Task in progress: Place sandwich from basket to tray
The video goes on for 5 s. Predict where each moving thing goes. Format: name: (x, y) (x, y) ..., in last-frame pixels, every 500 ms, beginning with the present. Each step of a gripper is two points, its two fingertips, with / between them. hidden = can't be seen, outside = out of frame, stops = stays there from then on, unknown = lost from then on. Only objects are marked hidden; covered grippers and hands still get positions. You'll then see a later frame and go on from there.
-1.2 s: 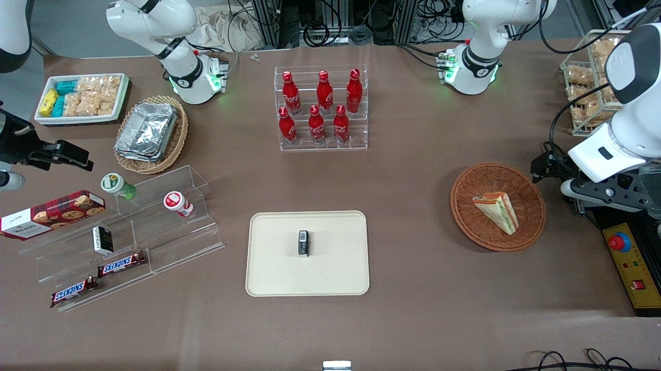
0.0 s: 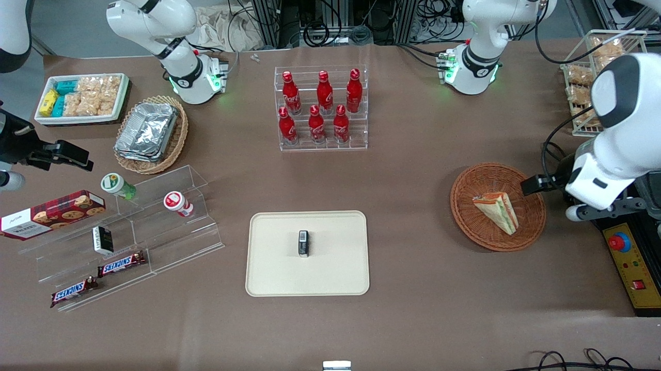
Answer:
wrapped triangular sandwich: (498, 211) (498, 211) (498, 211) (498, 211) (498, 211) (498, 211) (502, 212) (520, 209) (537, 197) (497, 205) (436, 218)
gripper: (525, 193)/(561, 187) (502, 206)/(528, 192) (495, 206)/(516, 189) (496, 206)/(515, 189) (493, 210)/(510, 192) (494, 208)/(502, 199) (497, 209)/(501, 203) (515, 208)/(519, 202) (536, 192)/(540, 187) (502, 191)/(508, 188) (434, 208)/(441, 206)

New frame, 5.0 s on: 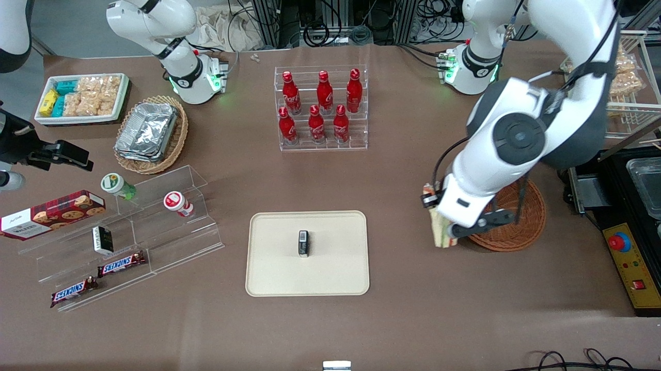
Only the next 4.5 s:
wrapped triangular sandwich: (440, 216) (388, 237) (360, 252) (356, 257) stops
gripper: (439, 206)/(445, 204) (389, 224)/(394, 224) (359, 243)/(364, 243) (355, 249)/(360, 248) (349, 250)/(363, 248) (343, 250)/(370, 247) (362, 249)/(392, 244) (437, 238)/(473, 232) (497, 204)/(535, 206) (530, 185)/(569, 188)

